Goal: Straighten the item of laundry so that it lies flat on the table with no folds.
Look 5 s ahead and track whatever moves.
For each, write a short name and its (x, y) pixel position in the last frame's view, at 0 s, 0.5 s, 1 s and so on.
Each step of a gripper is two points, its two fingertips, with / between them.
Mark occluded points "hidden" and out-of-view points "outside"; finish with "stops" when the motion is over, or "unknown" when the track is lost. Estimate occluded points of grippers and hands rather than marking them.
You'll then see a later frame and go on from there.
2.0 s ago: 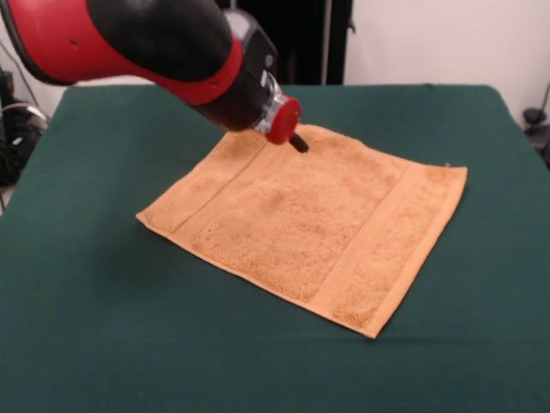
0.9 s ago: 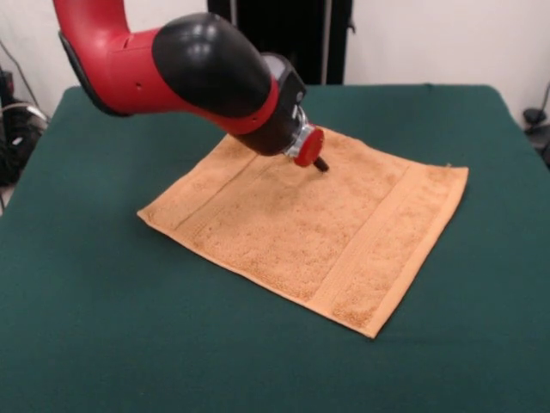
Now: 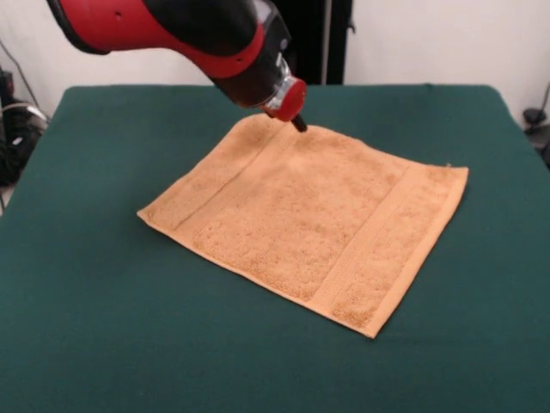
gripper: (296, 131)/(274, 120) (284, 132)/(262, 121) (289, 132)/(269, 122) (288, 133)/(268, 122) (288, 134)/(268, 123) (287, 135)/(267, 123) stops

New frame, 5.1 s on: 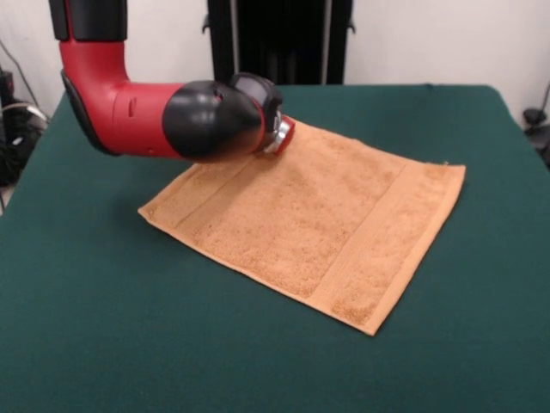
orange towel: (309, 212) (309, 211) (307, 210) (297, 204) (278, 189) (272, 183) stops
gripper: (285, 134)/(264, 121) (283, 133)/(262, 120) (280, 133)/(259, 120) (268, 130)/(247, 117) (211, 120)/(190, 105) (188, 119)/(167, 104) (204, 136)/(192, 123) (204, 132)/(188, 121) (181, 136)/(163, 125) (104, 134)/(84, 122) outside

